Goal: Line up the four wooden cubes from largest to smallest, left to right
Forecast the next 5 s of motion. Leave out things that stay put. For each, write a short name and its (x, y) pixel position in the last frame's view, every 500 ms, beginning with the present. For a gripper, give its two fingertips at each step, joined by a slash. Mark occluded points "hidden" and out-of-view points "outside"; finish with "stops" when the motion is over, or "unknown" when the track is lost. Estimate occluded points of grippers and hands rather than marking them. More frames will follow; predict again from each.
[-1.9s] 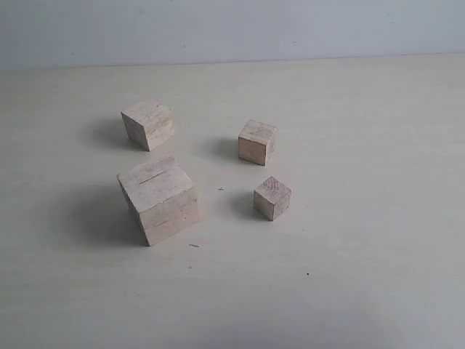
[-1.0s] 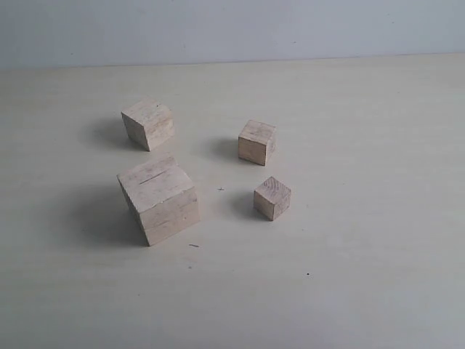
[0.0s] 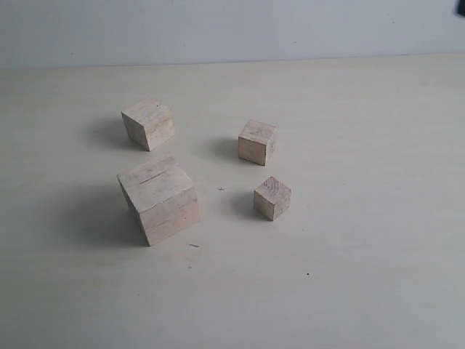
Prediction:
largest wooden cube: (158, 200) (158, 200) (158, 200) (158, 200) (158, 200) (158, 200) (158, 200) (159, 200) (168, 185) (187, 126) (167, 119)
robot's right gripper: (445, 3)/(446, 3) (249, 114)/(249, 114) (214, 131)/(214, 131) (110, 187)/(183, 146) (92, 149)/(165, 123) (112, 174)/(180, 146) (108, 191)/(173, 157) (126, 205)/(185, 172) (135, 207)/(185, 177) (173, 119)/(212, 76) (167, 147)/(176, 100)

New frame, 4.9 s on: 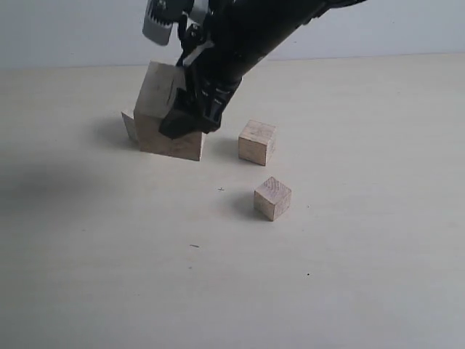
largest wooden cube: (171, 111) (152, 150) (164, 170) (165, 172) (166, 174) stops
second-largest wooden cube: (147, 124) (147, 124) (147, 124) (147, 124) (147, 124) (147, 124) (147, 124) (147, 124) (147, 124) (140, 112) (131, 92)
robot's right gripper: (164, 131)/(176, 83) (150, 168)/(154, 122) (162, 188)/(164, 143) (163, 195)/(166, 151) (157, 192)/(162, 141) (141, 176)/(151, 125) (114, 83)/(155, 44) (109, 102)/(150, 73) (128, 114)/(168, 87) (137, 126)/(165, 108) (115, 88)/(145, 70)

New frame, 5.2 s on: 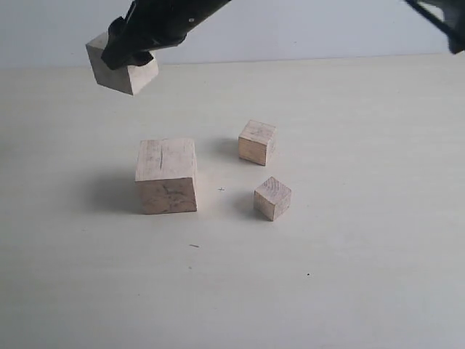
second-largest wooden cube: (122, 62) (174, 41) (226, 89) (224, 172) (220, 179) (216, 178) (215, 178) (215, 182) stops
robot's right gripper: (107, 61)/(137, 41) (164, 46)/(191, 17) (219, 118)/(227, 85) (226, 182)/(225, 151) (222, 192)/(220, 160) (215, 187)/(215, 154) (213, 190)/(213, 156) (211, 187)/(210, 153) (244, 100)/(257, 68) (254, 109)/(271, 80) (247, 130)/(273, 93)

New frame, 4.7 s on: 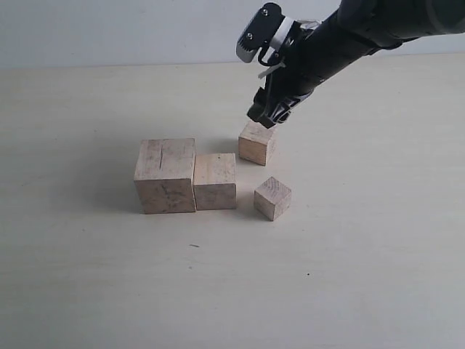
third-largest wooden cube: (257, 142) (257, 142) (257, 142) (258, 139) (259, 140) (264, 166) (262, 180) (255, 180) stops
smallest wooden cube: (272, 198) (272, 198) (272, 198) (272, 198) (273, 200) (275, 208) (277, 214) stops
robot's right gripper: (251, 117)/(270, 88) (245, 146)/(265, 107) (244, 143)/(264, 103) (250, 154)/(271, 117) (249, 147)/(262, 125) (260, 185)/(265, 161) (263, 191)/(264, 166) (253, 194)/(254, 170) (254, 198)/(255, 169) (269, 158)/(278, 128) (283, 174)/(299, 148)

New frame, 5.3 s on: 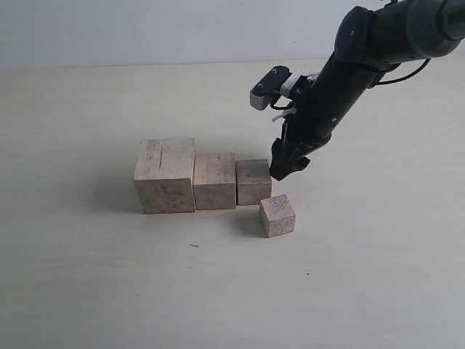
smallest wooden cube: (277, 216) (277, 216) (277, 216) (277, 216) (277, 216) (277, 216) (277, 216) (288, 207) (343, 159) (375, 132) (315, 184)
robot's right gripper: (274, 176)/(291, 152) (273, 176)/(290, 152) (307, 79)/(316, 74) (301, 188)/(301, 188) (280, 198)/(315, 193) (255, 217)/(304, 206) (255, 221)/(302, 210) (266, 223)/(297, 216) (327, 188)/(360, 173) (367, 138)/(391, 122) (323, 194)/(324, 169)

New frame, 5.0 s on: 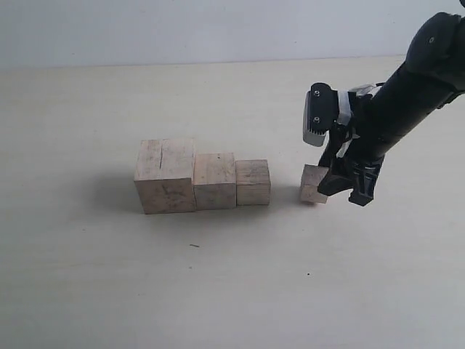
smallest wooden cube: (315, 184) (297, 179) (287, 178) (284, 180) (284, 184) (284, 187) (286, 186) (285, 186) (282, 187) stops
robot's right gripper: (323, 194)/(324, 169) (302, 193)/(300, 168) (295, 190)/(295, 166) (291, 193)/(292, 169) (293, 196)/(293, 172) (294, 194)/(295, 163) (315, 153)/(332, 127) (312, 183)/(336, 167) (302, 192)/(326, 175) (299, 190)/(324, 174) (294, 188)/(321, 174)

